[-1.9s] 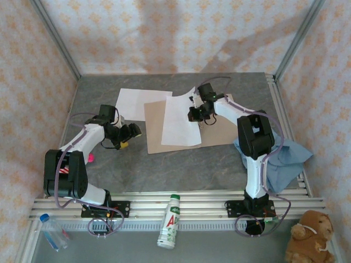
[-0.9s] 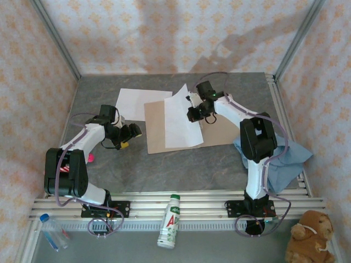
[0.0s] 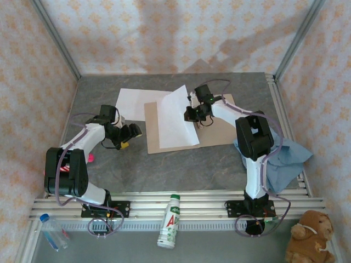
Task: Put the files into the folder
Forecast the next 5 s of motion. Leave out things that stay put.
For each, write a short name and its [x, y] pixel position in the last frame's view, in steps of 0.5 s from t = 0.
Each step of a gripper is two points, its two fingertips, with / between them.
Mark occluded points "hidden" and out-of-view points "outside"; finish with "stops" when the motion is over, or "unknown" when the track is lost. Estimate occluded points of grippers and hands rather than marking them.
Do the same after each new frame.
white paper sheet: [177, 119] [173, 121] [171, 124] [171, 124] [172, 125] [171, 126] [170, 128] [169, 128] [170, 126] [172, 124] [174, 123]
left gripper: [141, 135]/[128, 145] [141, 136]/[128, 146] [142, 136]/[129, 147] [142, 137]/[129, 147] [145, 136]/[134, 145] [148, 134]/[140, 140] [148, 134]/[141, 139] [148, 134]/[141, 139] [148, 134]/[142, 139] [151, 133]/[147, 137] [155, 135]/[152, 138]

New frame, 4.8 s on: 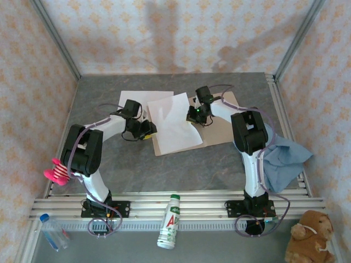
left gripper: [154, 134]/[151, 136] [156, 137]/[153, 140] [159, 140]/[155, 143] stops

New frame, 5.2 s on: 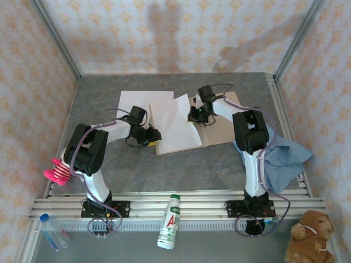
right gripper: [189, 121]/[189, 123] [188, 121]/[189, 123] [188, 122]/[189, 124] [190, 115]/[191, 117] [191, 119]/[193, 121] [191, 129]/[193, 131] [189, 129]/[192, 131] [189, 130]/[192, 132] [189, 131]/[191, 133] stops

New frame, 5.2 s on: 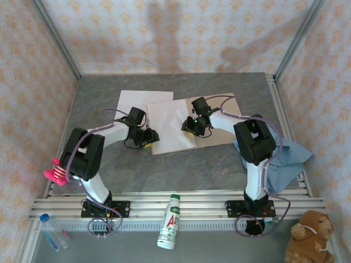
white paper sheet: [171, 126] [172, 126] [172, 126] [166, 124] [160, 124] [160, 130] [160, 136] [156, 134] stops
brown folder: [195, 123] [195, 123] [195, 123] [190, 123] [186, 125] [186, 129] [186, 134] [182, 132] stops
left gripper: [155, 142]/[151, 145] [155, 142]/[151, 145] [147, 123]/[143, 126] [139, 116]/[134, 119] [133, 115]/[129, 118] [155, 121]/[151, 123] [183, 128]/[179, 128] [191, 136]/[186, 136] stops
right gripper: [186, 131]/[189, 134] [190, 128]/[193, 130] [201, 128]/[204, 130] [198, 135]/[201, 137] [193, 141]/[196, 143] [202, 140]/[205, 142] [214, 137]/[217, 139] [211, 146]/[214, 148] [210, 148]/[213, 150] stops

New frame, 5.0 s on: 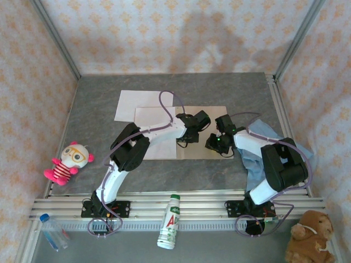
left gripper: [190, 138]/[186, 138] [190, 138]/[186, 138] [190, 138]/[186, 138] [190, 138]/[186, 138] [190, 138]/[186, 138] [190, 137]/[186, 137] [190, 136]/[186, 136] [189, 131]/[185, 131] [187, 128]/[183, 128] [184, 132]/[180, 132] [185, 127]/[181, 127]

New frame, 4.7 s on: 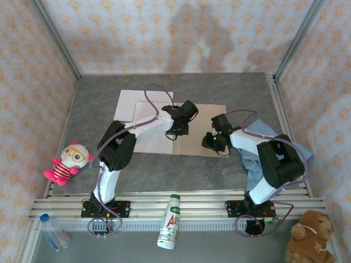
white paper sheet: [154, 128] [154, 128] [155, 126] [156, 127] [160, 131] stops
white paper sheet: [144, 106] [144, 106] [144, 106] [144, 106] [144, 106] [143, 107] [139, 111] [134, 115] [132, 117] [131, 117] [127, 120]
brown folder: [179, 129] [179, 129] [180, 128] [182, 129] [187, 133] stops
left gripper: [184, 132]/[180, 132] [186, 124]/[182, 124] [187, 119]/[183, 119] [164, 103]/[160, 103] [136, 99]/[132, 100] [129, 108]/[125, 110] [122, 111]/[118, 113] [116, 115]/[112, 117] [112, 116]/[108, 118] [109, 118]/[105, 120] [107, 127]/[103, 130]
right gripper: [206, 146]/[209, 148] [206, 146]/[209, 148] [206, 146]/[209, 148] [209, 147]/[211, 149] [212, 148]/[214, 150] [204, 138]/[207, 140] [179, 129]/[181, 132] [153, 121]/[155, 123] [140, 121]/[142, 123] [135, 125]/[137, 127] [134, 125]/[136, 127]

